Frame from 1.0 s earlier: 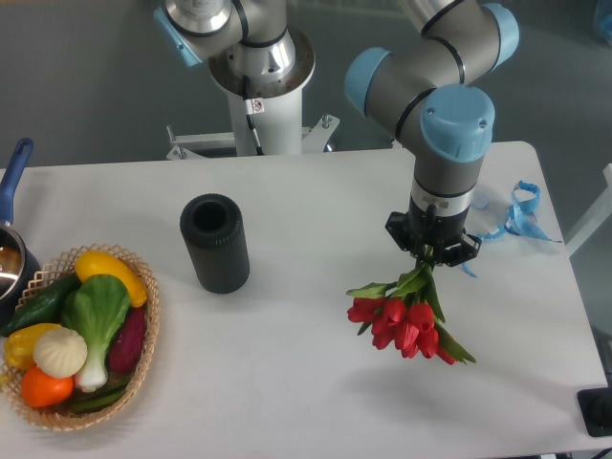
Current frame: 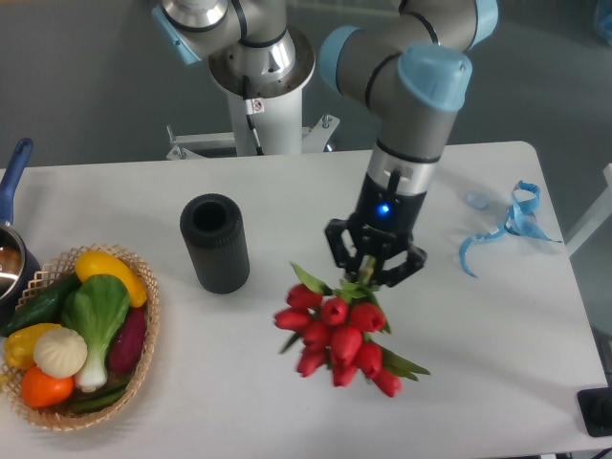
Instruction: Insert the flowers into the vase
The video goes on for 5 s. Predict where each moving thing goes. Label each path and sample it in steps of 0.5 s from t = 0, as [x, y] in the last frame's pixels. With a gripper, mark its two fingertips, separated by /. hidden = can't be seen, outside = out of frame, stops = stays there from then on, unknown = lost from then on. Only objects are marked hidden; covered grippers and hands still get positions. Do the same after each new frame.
red tulip bouquet: [345, 328] [272, 262] [198, 169] [186, 158] [173, 146] [181, 164] [190, 187] [200, 204] stops
gripper: [358, 295]/[358, 295] [278, 273]/[278, 273] [199, 205]/[199, 205] [176, 181]/[176, 181] [178, 185]/[178, 185] [191, 198]/[191, 198] [200, 221]/[195, 215] [238, 231]/[200, 192] [256, 221]/[215, 185] [295, 202]/[248, 173] [364, 206]/[312, 184]

